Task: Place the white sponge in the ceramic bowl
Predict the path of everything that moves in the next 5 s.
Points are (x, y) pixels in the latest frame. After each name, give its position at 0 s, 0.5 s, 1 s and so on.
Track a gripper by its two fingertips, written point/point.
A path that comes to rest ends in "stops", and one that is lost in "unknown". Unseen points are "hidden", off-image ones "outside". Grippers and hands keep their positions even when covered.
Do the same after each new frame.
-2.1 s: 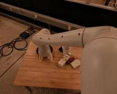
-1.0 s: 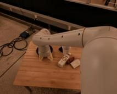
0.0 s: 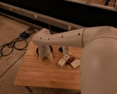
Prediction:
robot's right gripper: (41, 61)/(53, 60) (41, 61)/(53, 60) (41, 61)/(53, 60) (50, 59)/(61, 59) (61, 58)/(72, 59) (68, 58)/(78, 61) (72, 58)/(81, 61) (74, 59)/(83, 64) (75, 60)/(83, 65) (75, 60)/(83, 65) (74, 60)/(82, 66)

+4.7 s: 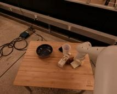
white sponge: (76, 64) (76, 64) (75, 63) (75, 61) (74, 56) (72, 51) (70, 47) (68, 45) (67, 46) (67, 46) (67, 47)
robot's right gripper: (74, 60)/(82, 65) (74, 61)/(82, 66) (76, 62)/(79, 64) (78, 60)/(79, 60) (76, 55)/(77, 55) (76, 48)/(76, 48) (72, 44)/(73, 44) (70, 41)/(71, 41) (69, 42)/(69, 42) (66, 42)/(71, 42) (63, 43)/(73, 42)

